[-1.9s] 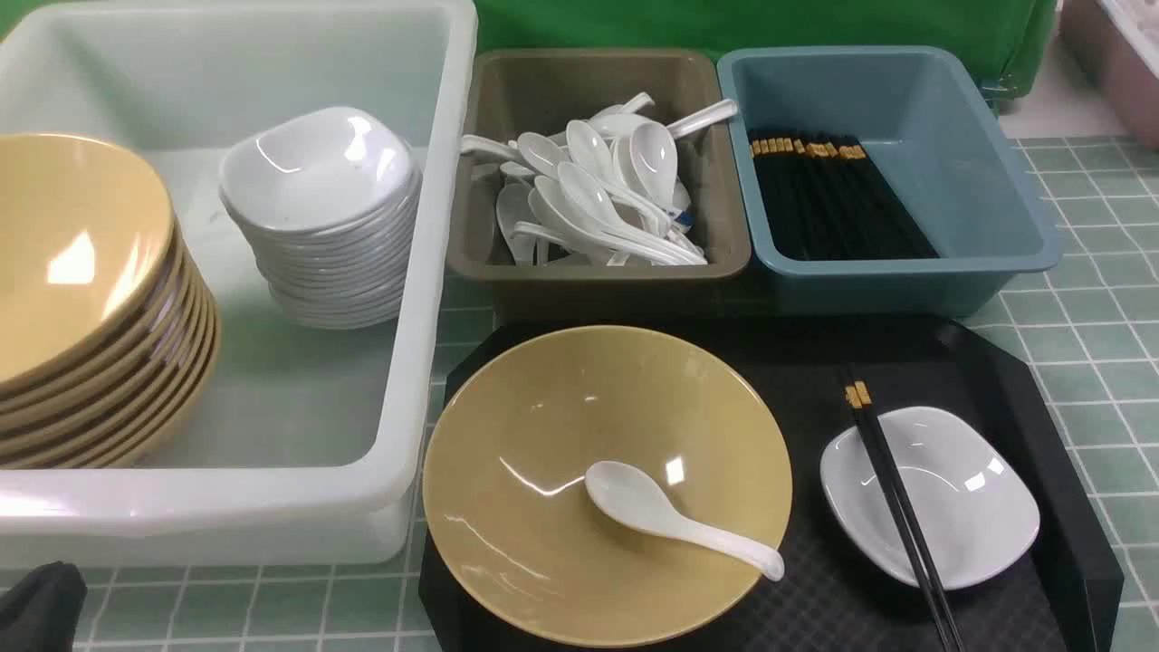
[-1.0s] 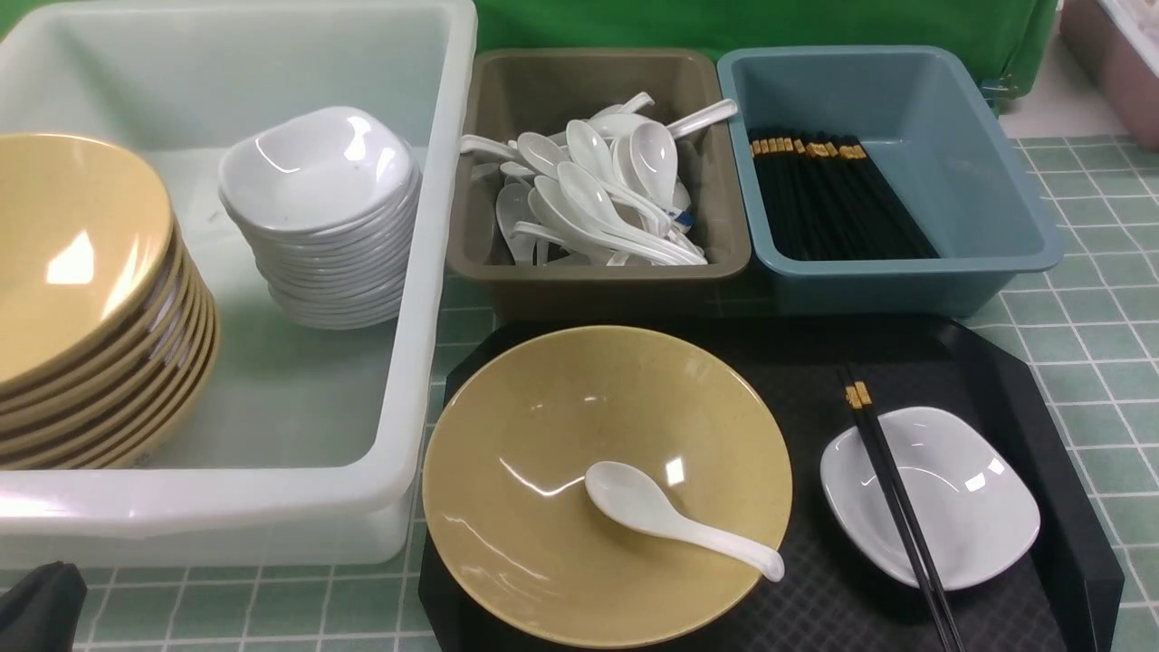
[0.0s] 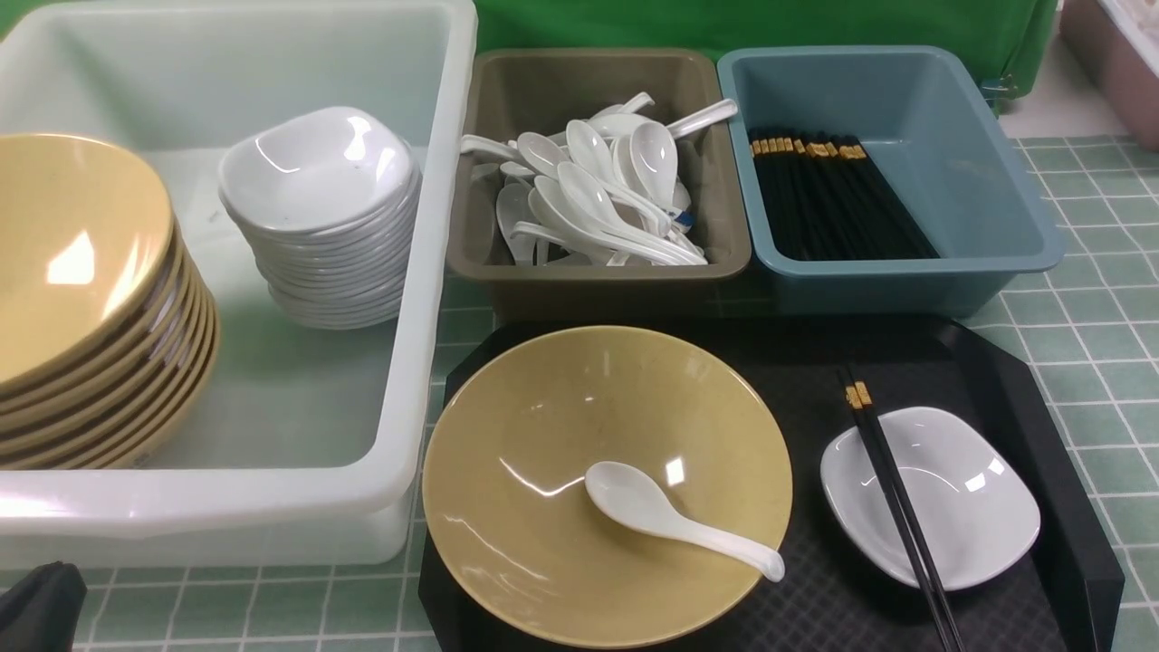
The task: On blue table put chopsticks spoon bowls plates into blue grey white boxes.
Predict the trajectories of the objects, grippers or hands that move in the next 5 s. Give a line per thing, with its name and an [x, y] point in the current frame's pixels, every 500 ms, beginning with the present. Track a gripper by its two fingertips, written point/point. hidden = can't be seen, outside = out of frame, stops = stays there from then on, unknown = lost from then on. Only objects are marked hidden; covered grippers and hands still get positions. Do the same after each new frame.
black chopsticks with gold bands: [902, 511] [902, 511] [902, 511] [902, 511] [902, 511] [902, 511] [902, 511] [902, 511] [887, 494] [902, 368] [892, 98]
robot's left gripper: [74, 577]/[74, 577] [70, 564]/[70, 564] [112, 520]/[111, 520] [192, 542]/[192, 542] [100, 490]/[101, 490] [102, 556]/[102, 556] [460, 419]/[460, 419] [520, 415]/[520, 415] [519, 414]/[519, 414] [520, 413]/[520, 413] [556, 370]/[556, 370]
robot's right gripper: outside outside outside outside outside [1149, 506]/[1154, 503] [959, 487]/[974, 478] [855, 497]/[905, 477] [856, 503]/[885, 493] [856, 357]/[877, 348] [854, 33]/[876, 31]

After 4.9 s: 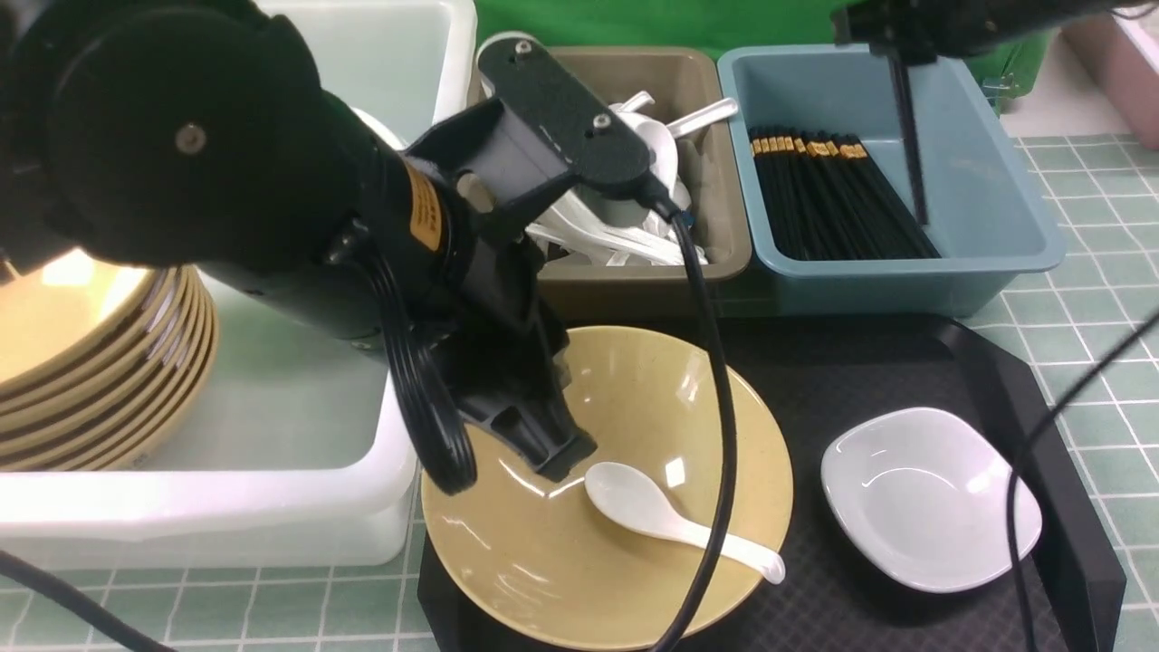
black chopsticks with gold bands: [904, 91] [844, 127] [838, 199] stops
white soup spoon: [674, 518] [674, 518] [674, 518] [674, 518] [674, 518] [671, 495] [656, 381] [640, 267] [630, 176] stops
large tan bowl: [607, 485] [607, 485] [607, 485] [607, 485] [607, 485] [607, 484] [607, 476] [607, 468] stops
robot's left gripper: [548, 379]/[549, 379] [556, 357]/[556, 357] [397, 232]/[398, 232] [262, 465]/[262, 465] [278, 469]/[278, 469] [278, 469]/[278, 469] [294, 423]/[294, 423] [454, 313]/[454, 313] [443, 386]/[443, 387] [447, 314]/[447, 314] [528, 284]/[529, 284]
robot's right gripper: [867, 45]/[889, 42] [823, 124]/[843, 123] [837, 154]/[897, 132] [673, 349]/[726, 296] [637, 547]/[678, 479] [657, 571]/[689, 513] [644, 451]/[655, 433] [606, 99]/[621, 90] [613, 102]/[670, 77] [708, 73]/[781, 6] [857, 282]/[931, 216]

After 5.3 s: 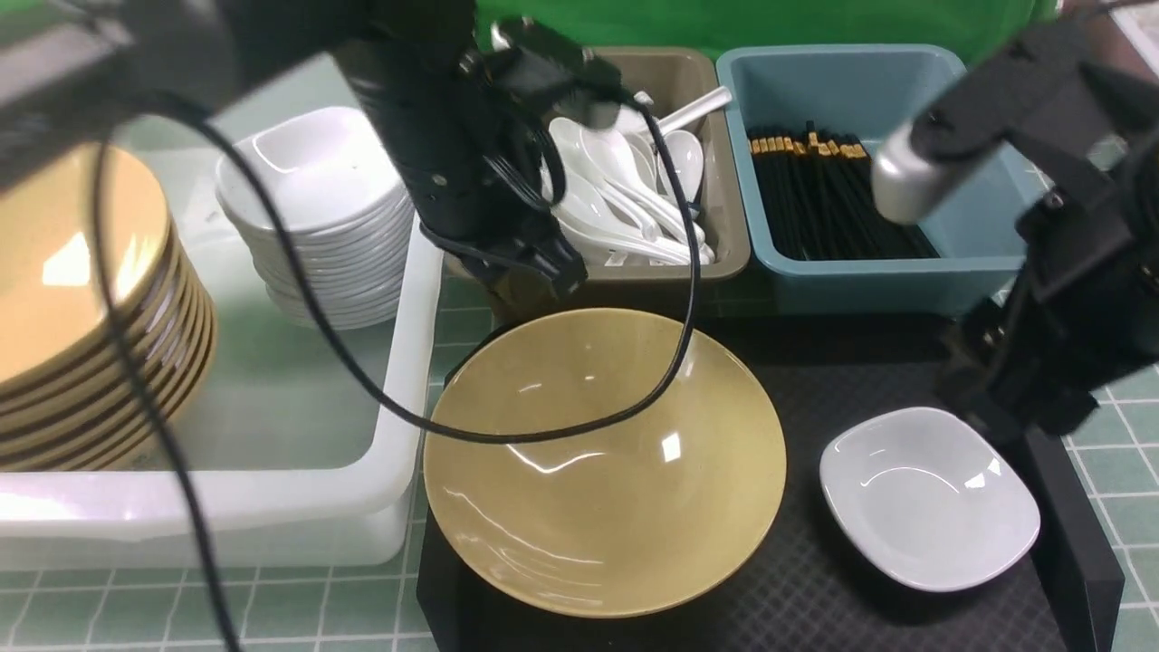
large tan bowl: [607, 462] [607, 462] [612, 471] [679, 493] [444, 388] [210, 283] [19, 206] [7, 243] stops
robot's left gripper: [518, 282]/[530, 293] [521, 304]/[554, 334] [540, 370]/[568, 397] [585, 383]/[593, 390] [352, 105]/[353, 105] outside outside outside [81, 112]/[181, 109] [667, 337]/[741, 373] [827, 426]/[893, 465]
robot's right gripper: [947, 392]/[1015, 326] [943, 379]/[1011, 318] [934, 368]/[1000, 306] [941, 316]/[953, 304] [737, 199]/[741, 192] [329, 263]/[333, 254] [378, 308]/[381, 299] [391, 307]/[393, 297] [611, 193]/[615, 185] [1100, 356]/[1107, 349] outside

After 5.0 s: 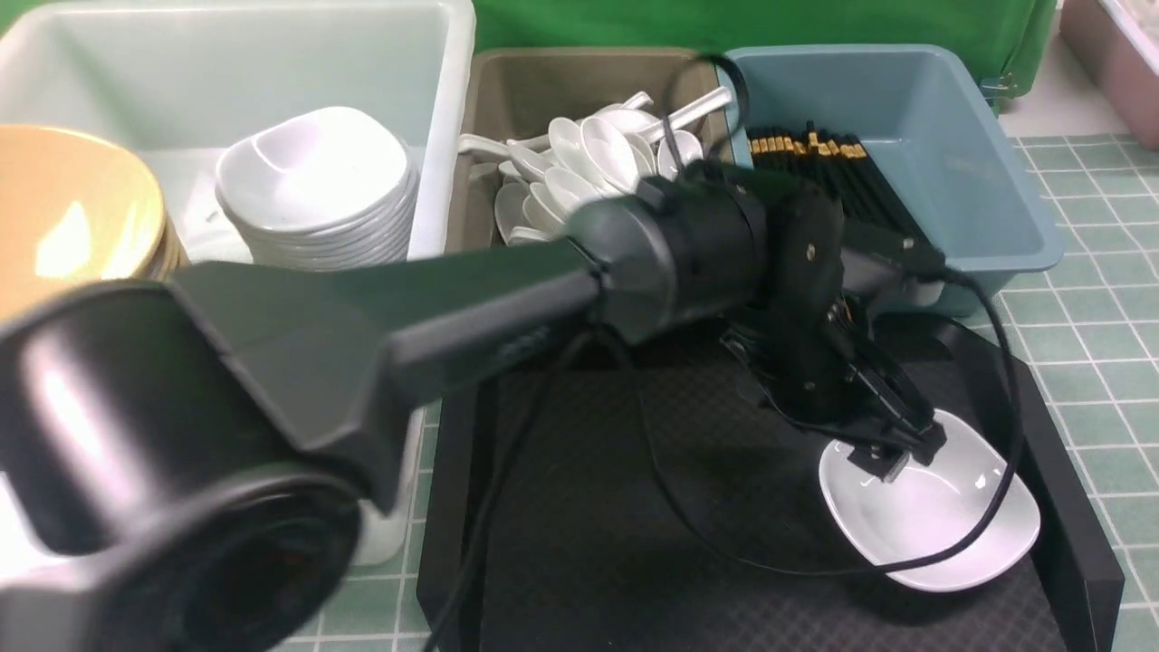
small white dish: [929, 498] [946, 515] [650, 280] [365, 72] [300, 143] [308, 155] [310, 165] stops
robot's left gripper: [827, 422]/[894, 462] [864, 470]/[875, 476] [722, 157]/[723, 157] outside [244, 96]/[245, 96] [212, 105]/[263, 116] outside [0, 195]/[1, 195] outside outside outside
robot's right gripper: outside outside [1066, 336]/[1072, 329] [561, 299]/[567, 289] [445, 262]/[451, 251] [472, 255]/[478, 242] [588, 214]/[595, 199] [785, 311]/[794, 294] [1007, 372]/[1018, 348] [1026, 374]/[1038, 346] [1024, 386]/[1038, 355]

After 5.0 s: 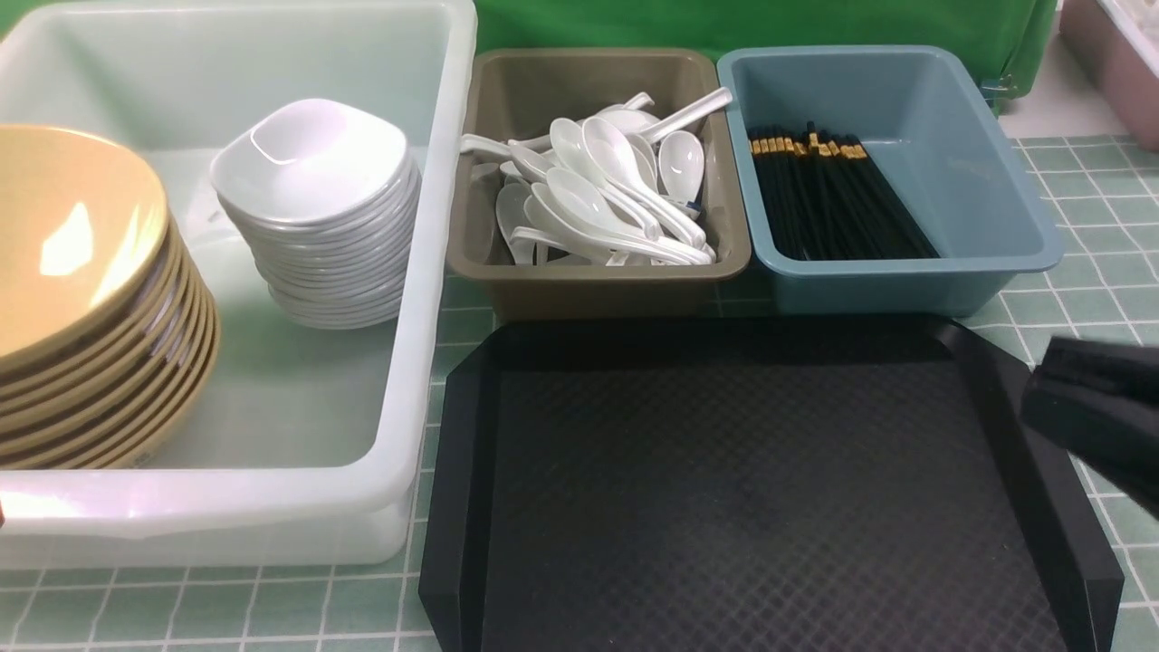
robot's left gripper: outside outside outside outside outside outside outside outside [10, 519]/[11, 519] [81, 577]/[81, 577] [81, 577]/[82, 577]
robot's right gripper: [1025, 396]/[1039, 366] outside outside outside outside stops

